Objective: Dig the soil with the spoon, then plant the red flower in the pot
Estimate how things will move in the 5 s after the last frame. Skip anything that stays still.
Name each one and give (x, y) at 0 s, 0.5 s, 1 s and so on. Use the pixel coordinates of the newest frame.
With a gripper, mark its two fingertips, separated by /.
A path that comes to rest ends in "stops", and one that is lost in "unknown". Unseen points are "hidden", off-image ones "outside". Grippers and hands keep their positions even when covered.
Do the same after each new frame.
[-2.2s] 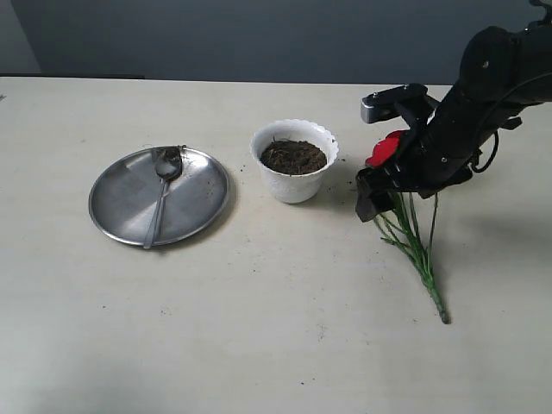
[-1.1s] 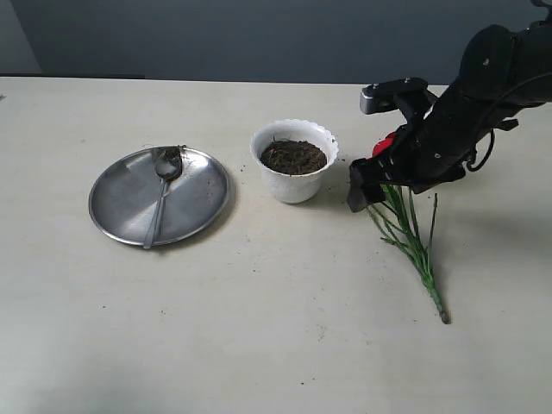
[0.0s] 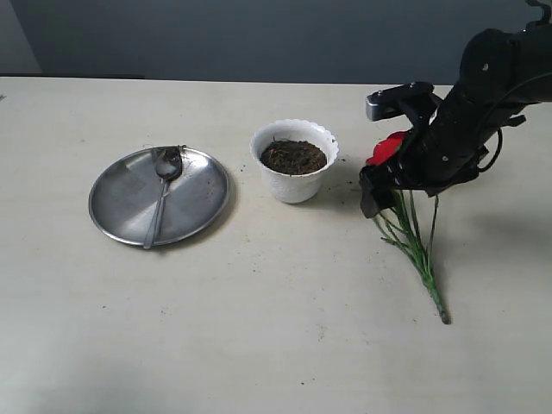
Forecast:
black robot gripper: (373, 210)/(431, 193) (372, 239)/(430, 219) (367, 235)/(427, 216) (366, 234)/(426, 215) (366, 234)/(425, 214) (366, 234)/(425, 214) (365, 235)/(426, 216) (375, 231)/(414, 221) (379, 230)/(408, 223) stops

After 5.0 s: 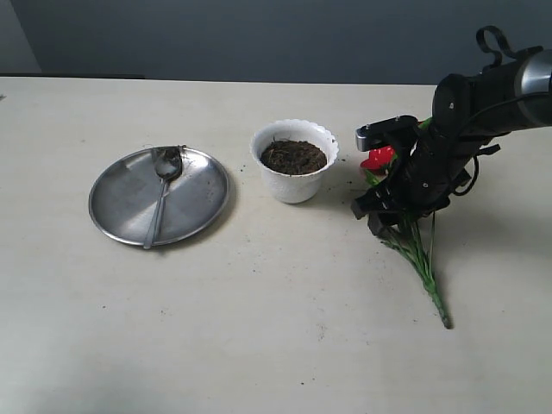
red flower with green stems and leaves: (409, 210) (409, 210) (409, 211) (407, 211) (401, 200) (398, 159) (417, 85) (485, 93) (514, 9) (412, 0) (370, 4)
black robot gripper: (378, 233)/(409, 224) (378, 233)/(409, 224) (378, 233)/(409, 225) (382, 234)/(406, 226) (389, 220)/(399, 217) (387, 180)/(398, 177) (407, 102)/(419, 97) (471, 125)/(483, 116) (495, 36)/(507, 28) (394, 7)/(404, 0) (348, 16)/(358, 9)

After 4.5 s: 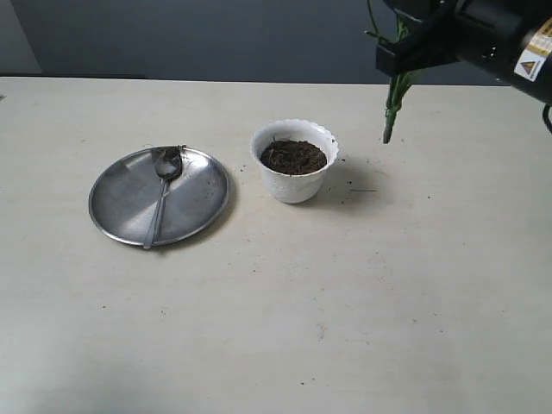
red flower with green stems and leaves: (412, 0) (370, 4) (327, 8) (320, 18) (313, 24) (306, 30) (302, 34) (299, 41) (298, 45) (296, 57) (295, 63)
black robot gripper: (394, 7)/(404, 0) (348, 16)/(358, 9) (301, 25)/(312, 18) (294, 37)/(304, 31) (289, 40)/(298, 34) (284, 43)/(292, 37) (279, 48)/(287, 42) (275, 56)/(283, 50) (273, 59)/(281, 53) (269, 69)/(277, 63) (266, 75)/(274, 69)

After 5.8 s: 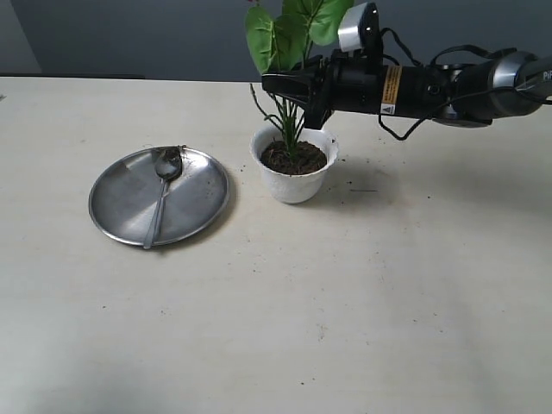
black robot gripper: (262, 84)/(270, 78) (264, 82)/(271, 76) (265, 81)/(273, 75) (264, 82)/(272, 76) (263, 84)/(270, 78) (264, 83)/(272, 77) (265, 83)/(273, 77) (266, 87)/(279, 75) (266, 90)/(283, 74) (268, 93)/(287, 76) (268, 93)/(287, 77)

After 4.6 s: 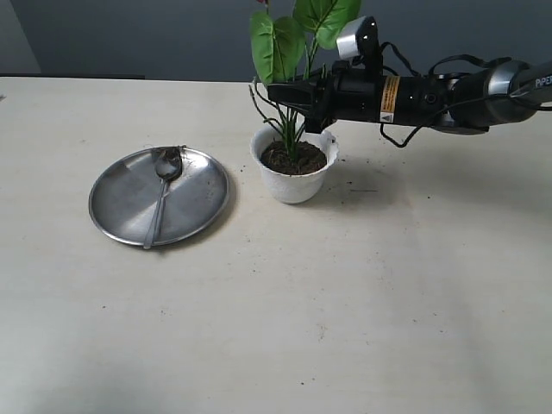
red flower with green stems and leaves: (297, 73) (298, 73) (244, 66) (242, 70) (277, 66) (280, 66) (284, 66) (288, 66) (292, 67) (292, 71) (289, 73)
black robot gripper: (268, 93)/(287, 77) (268, 93)/(287, 77) (268, 150)/(284, 131) (270, 145)/(281, 130) (278, 129)/(286, 113) (280, 126)/(288, 108) (284, 125)/(291, 109) (288, 124)/(295, 110) (292, 124)/(297, 112) (292, 126)/(297, 117) (292, 128)/(297, 120)

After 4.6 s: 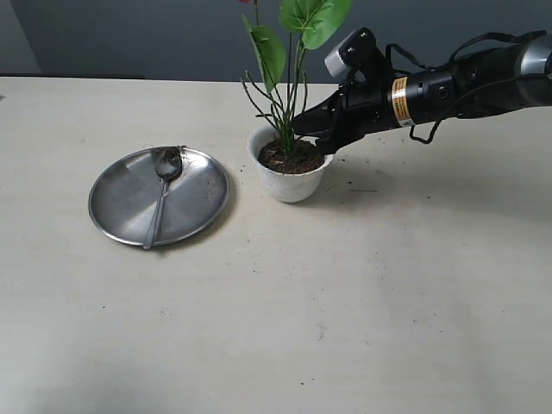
red flower with green stems and leaves: (292, 72) (289, 73) (294, 77) (312, 74) (312, 75) (311, 76) (310, 76) (313, 76) (319, 77) (305, 70) (281, 70)
black robot gripper: (292, 127)/(297, 118) (292, 128)/(297, 121) (299, 132)/(303, 125) (305, 133)/(309, 127) (305, 135)/(309, 129) (304, 135)/(308, 129) (304, 136)/(308, 130) (305, 138)/(308, 132) (305, 150)/(310, 143) (305, 164)/(309, 156) (303, 152)/(307, 144)

